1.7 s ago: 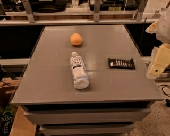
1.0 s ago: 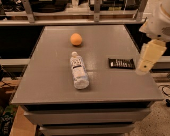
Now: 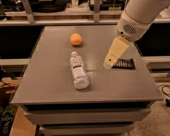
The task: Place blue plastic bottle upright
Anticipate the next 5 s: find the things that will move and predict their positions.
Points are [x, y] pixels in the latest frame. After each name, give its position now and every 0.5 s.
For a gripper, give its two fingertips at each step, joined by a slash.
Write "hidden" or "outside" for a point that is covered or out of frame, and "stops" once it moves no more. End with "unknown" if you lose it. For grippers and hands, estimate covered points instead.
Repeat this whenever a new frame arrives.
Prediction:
robot gripper: [107, 67]/[119, 32] [97, 63]/[115, 34] [84, 58]/[111, 37] [70, 55]/[107, 42] [62, 54]/[101, 45] [59, 56]/[99, 48] [56, 59]/[97, 51] [54, 61]/[95, 55] [53, 63]/[93, 57] [55, 65]/[91, 60] [62, 67]/[87, 63]

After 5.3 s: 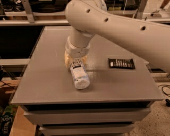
clear plastic bottle with blue and white label: [79, 71] [75, 71] [73, 65] [71, 59] [70, 55] [68, 51] [65, 46] [59, 44] [55, 43] [52, 43] [49, 45]
robot gripper: [68, 67]/[85, 63] [64, 67]/[82, 63] [61, 61]/[78, 56] [57, 55]/[75, 49] [55, 52]/[71, 45] [53, 48]/[68, 41] [49, 42]/[64, 35] [44, 39]/[57, 30] [40, 39]/[52, 29] [37, 40]/[49, 29] [35, 42]/[47, 31]

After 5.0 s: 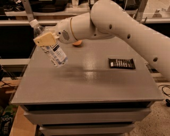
clear plastic bottle with blue and white label: [49, 45] [51, 46] [52, 45] [53, 46] [53, 48] [54, 51] [55, 54] [55, 55] [55, 56] [55, 56] [58, 57]
robot gripper: [35, 42]/[47, 31] [37, 44]/[48, 31] [38, 44]/[49, 30] [39, 44]/[50, 30] [41, 47]/[52, 33] [42, 49]/[53, 36] [45, 53]/[55, 40] [45, 54]/[55, 41] [45, 54]/[55, 41] [44, 55]/[55, 41] [48, 68]/[59, 35]

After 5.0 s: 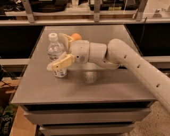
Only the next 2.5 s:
robot gripper: [48, 68]/[59, 35] [49, 67]/[60, 34] [53, 65]/[63, 33] [59, 63]/[67, 32] [66, 63]/[72, 33] [70, 63]/[75, 34]

